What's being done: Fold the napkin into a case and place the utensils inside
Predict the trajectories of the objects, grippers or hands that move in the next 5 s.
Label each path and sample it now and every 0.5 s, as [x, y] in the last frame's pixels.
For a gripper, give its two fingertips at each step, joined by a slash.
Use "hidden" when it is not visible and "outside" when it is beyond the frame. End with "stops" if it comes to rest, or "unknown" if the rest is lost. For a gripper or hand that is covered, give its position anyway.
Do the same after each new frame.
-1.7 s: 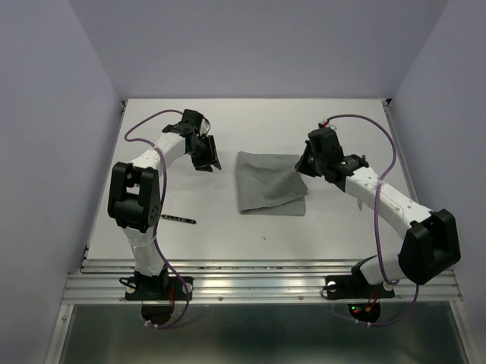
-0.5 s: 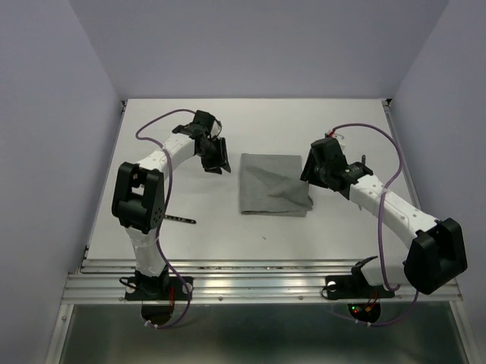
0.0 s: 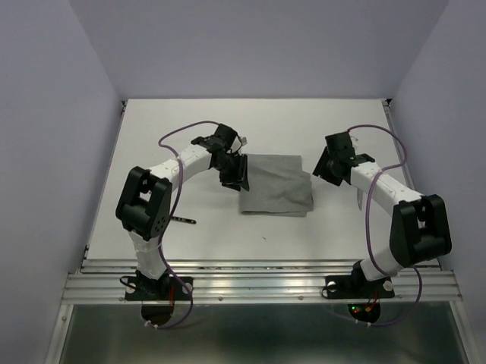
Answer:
robot's left gripper: [241, 190]/[249, 189] [241, 204]/[248, 204] [246, 192]/[253, 192] [247, 205]/[254, 205] [245, 204]/[251, 204] [235, 194]/[242, 195] stops
robot's right gripper: [317, 174]/[327, 179] [301, 177]/[313, 182] [305, 180]/[308, 181] [302, 172]/[312, 177] [301, 170]/[313, 169] [299, 176]/[307, 175] [303, 178]/[303, 178] [307, 166]/[307, 166] [311, 158]/[311, 158] [307, 155]/[321, 155] [292, 176]/[294, 177]

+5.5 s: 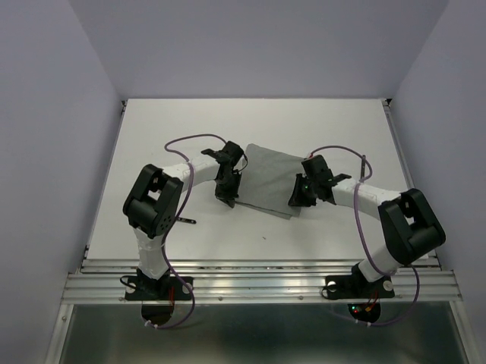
robot's left gripper: [233, 206]/[233, 206] [238, 192]/[238, 192] [239, 185]/[239, 185] [238, 185]/[238, 185] [238, 185]/[238, 185] [240, 189]/[240, 189] [241, 197]/[241, 197] [240, 200]/[240, 200] [248, 161]/[248, 161] [248, 168]/[248, 168] [248, 155]/[248, 155]
robot's right gripper: [288, 203]/[289, 204] [293, 201]/[304, 205] [294, 210]/[299, 212] [296, 209]/[296, 209] [294, 210]/[294, 210] [298, 216]/[309, 219] [308, 181]/[308, 181] [310, 165]/[310, 165] [305, 155]/[305, 155] [298, 182]/[298, 182] [296, 170]/[296, 170]

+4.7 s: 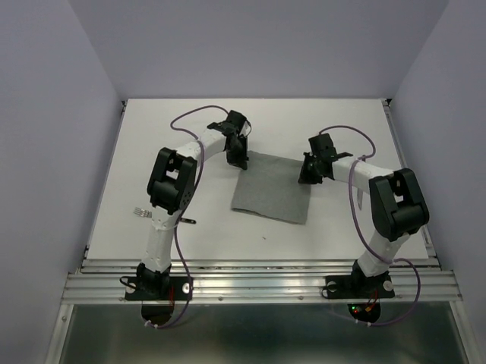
robot's left gripper: [246, 168]/[246, 168] [252, 146]/[252, 146] [250, 158]/[250, 158] [244, 164]/[244, 164] [244, 178]/[244, 178] [241, 197]/[241, 197] [247, 199]/[247, 199] [245, 210]/[245, 210] [248, 183]/[248, 183] [244, 178]/[244, 178] [245, 180]/[245, 180]
robot's right gripper: [299, 181]/[299, 181] [295, 170]/[295, 170] [299, 175]/[299, 175] [300, 168]/[301, 168] [303, 186]/[304, 186] [306, 207]/[306, 207] [310, 206]/[310, 206] [313, 212]/[315, 213] [314, 208]/[320, 211] [313, 216]/[317, 218] [315, 217]/[315, 217]

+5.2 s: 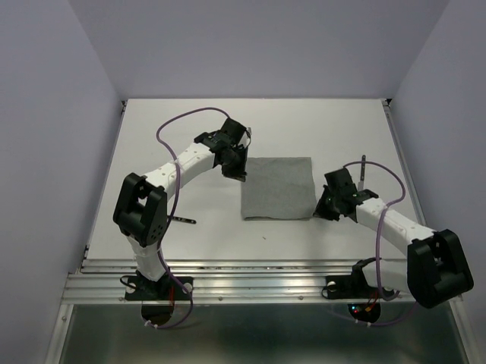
robot's left gripper: [245, 180]/[245, 180] [232, 172]/[232, 172] [226, 169]/[226, 169] [226, 172]/[226, 172] [227, 173]/[227, 173] [231, 177]/[231, 177] [242, 188]/[242, 188] [245, 200]/[245, 200] [247, 209]/[247, 209] [246, 211]/[246, 211] [248, 214]/[248, 214]
robot's right gripper: [315, 214]/[315, 214] [294, 181]/[294, 181] [266, 159]/[266, 159] [259, 158]/[259, 158] [274, 172]/[274, 172] [292, 193]/[292, 193] [301, 206]/[301, 206] [312, 217]/[312, 217] [316, 209]/[316, 209] [311, 198]/[311, 198] [293, 183]/[293, 183]

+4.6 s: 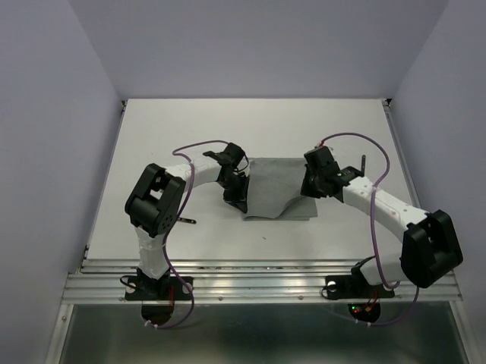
robot's left gripper: [247, 211]/[247, 211] [248, 215]/[248, 215] [245, 193]/[245, 193] [230, 177]/[230, 177] [230, 181]/[230, 181] [230, 184]/[230, 184] [234, 186]/[234, 186] [244, 176]/[249, 175] [245, 162]/[253, 161] [246, 163]/[251, 163] [249, 166]/[252, 165]
robot's right gripper: [304, 191]/[304, 191] [288, 178]/[288, 178] [274, 172]/[274, 172] [258, 170]/[258, 170] [255, 171]/[255, 171] [256, 168]/[256, 168] [254, 164]/[265, 165] [292, 169]/[295, 169] [299, 168]/[301, 169] stops

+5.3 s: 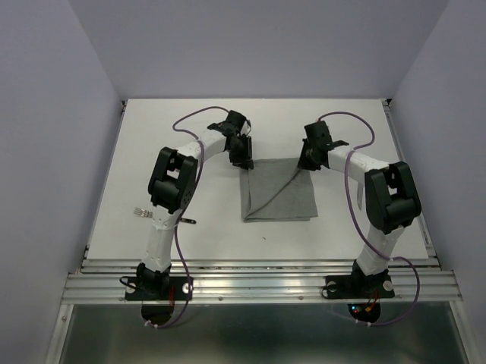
robot's left gripper: [249, 168]/[253, 167] [252, 168]/[252, 168] [253, 165]/[253, 165] [253, 161]/[253, 161] [250, 159]/[250, 159] [250, 160]/[250, 160] [249, 162]/[249, 162] [247, 162]/[250, 162] [239, 155]/[246, 154] [252, 198]/[252, 198] [249, 203]/[249, 203]

